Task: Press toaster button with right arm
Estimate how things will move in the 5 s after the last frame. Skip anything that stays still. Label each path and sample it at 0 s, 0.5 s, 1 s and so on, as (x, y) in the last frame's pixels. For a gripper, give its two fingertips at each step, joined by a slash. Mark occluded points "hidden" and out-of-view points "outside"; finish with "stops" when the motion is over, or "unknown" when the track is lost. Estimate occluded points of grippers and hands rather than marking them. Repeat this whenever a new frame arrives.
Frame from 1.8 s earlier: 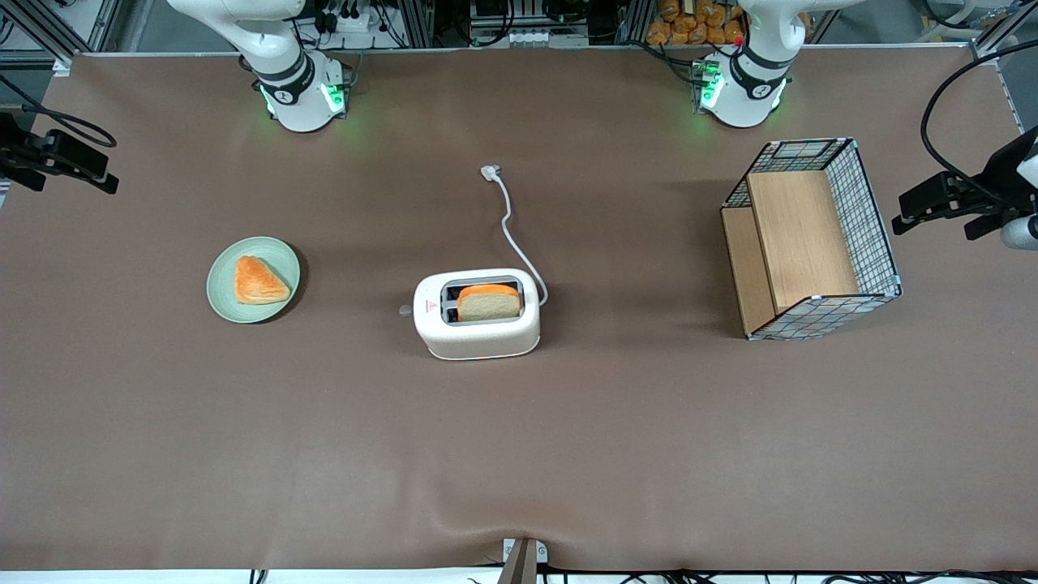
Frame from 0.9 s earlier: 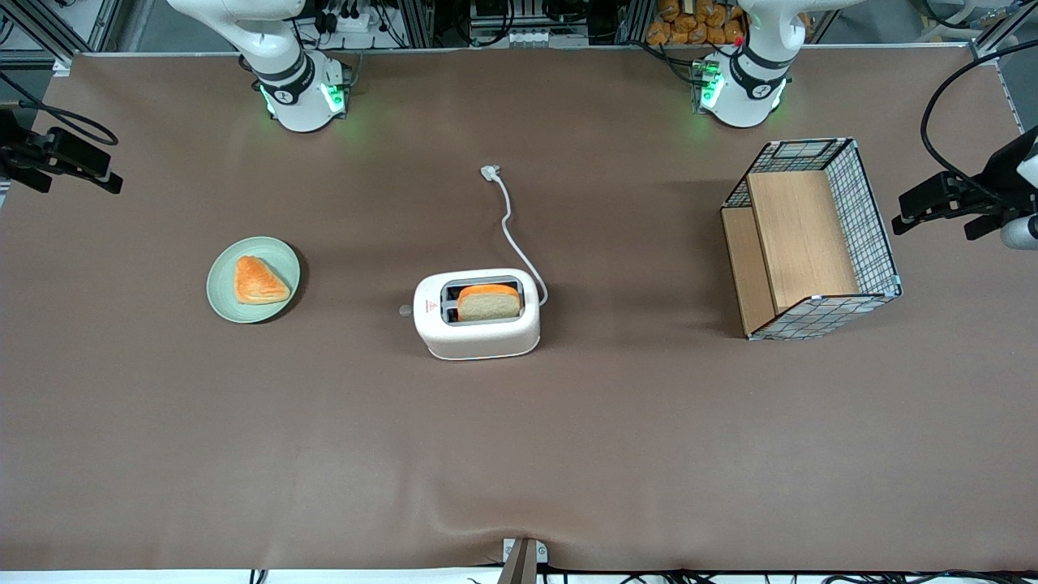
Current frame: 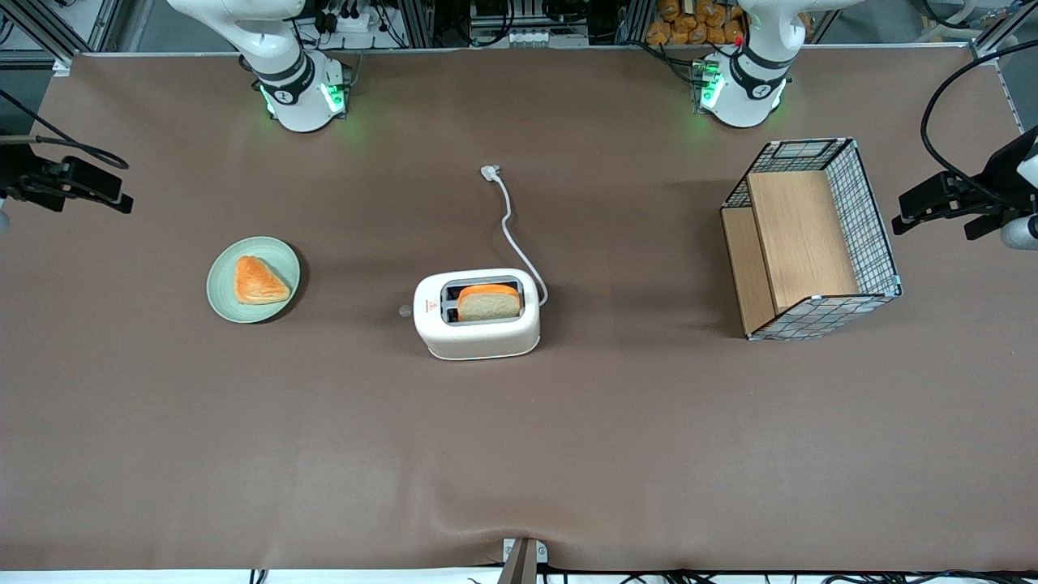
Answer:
gripper: (69, 207)/(131, 208) (131, 233)/(185, 231) (226, 250)/(256, 246) (298, 278)/(317, 276) (359, 290)/(361, 290) (385, 305)/(385, 305) (396, 307)/(397, 307) (399, 309)/(399, 309) (405, 310)/(405, 310) stops

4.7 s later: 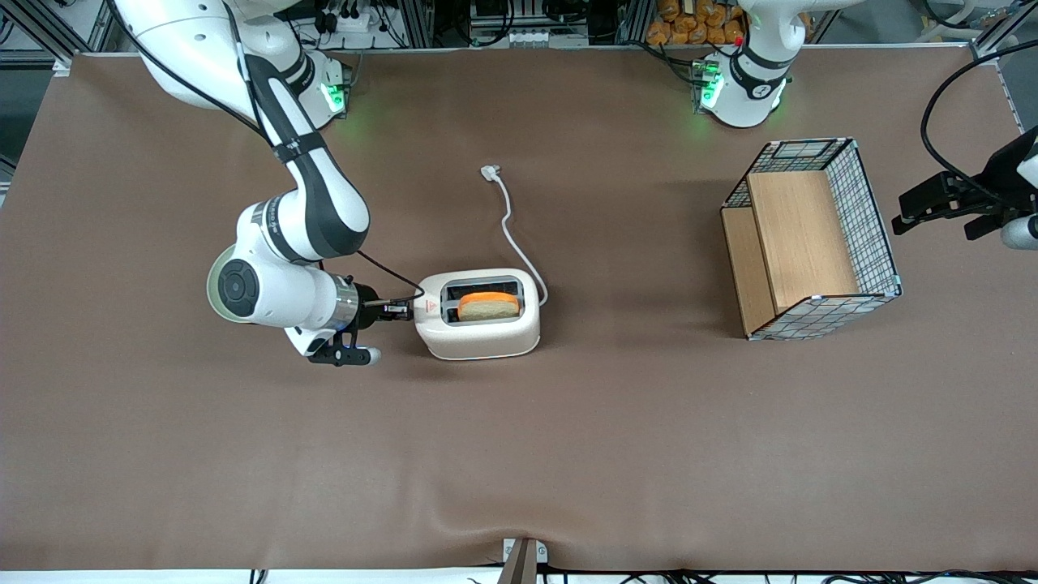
gripper: (407, 315)/(407, 315) (407, 317)/(408, 317) (410, 320)/(410, 320) (411, 322)/(411, 322) (411, 323)/(412, 323) (411, 323)/(412, 323) (411, 323)/(412, 323) (411, 323)/(412, 323) (411, 322)/(412, 322) (407, 320)/(407, 320) (361, 327)/(383, 327)

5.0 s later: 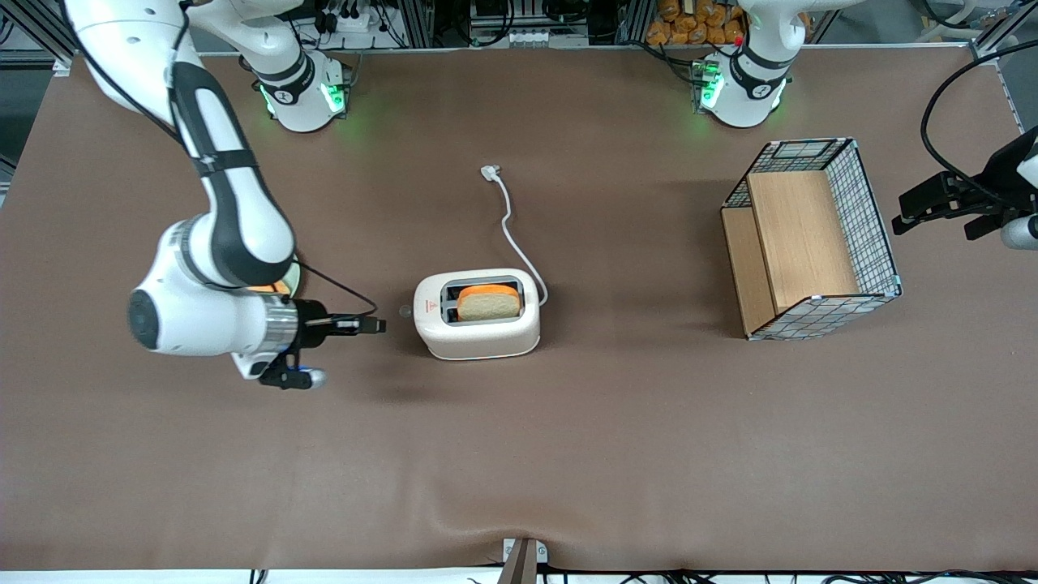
gripper: (366, 326)/(385, 326) (308, 345)/(350, 340) (255, 355)/(298, 349) (181, 324)/(236, 314) (86, 224)/(152, 217) (83, 176)/(151, 176) (58, 177)/(129, 179) (60, 192)/(130, 195) (58, 196)/(129, 196) (49, 198)/(122, 195) (35, 199)/(107, 198)

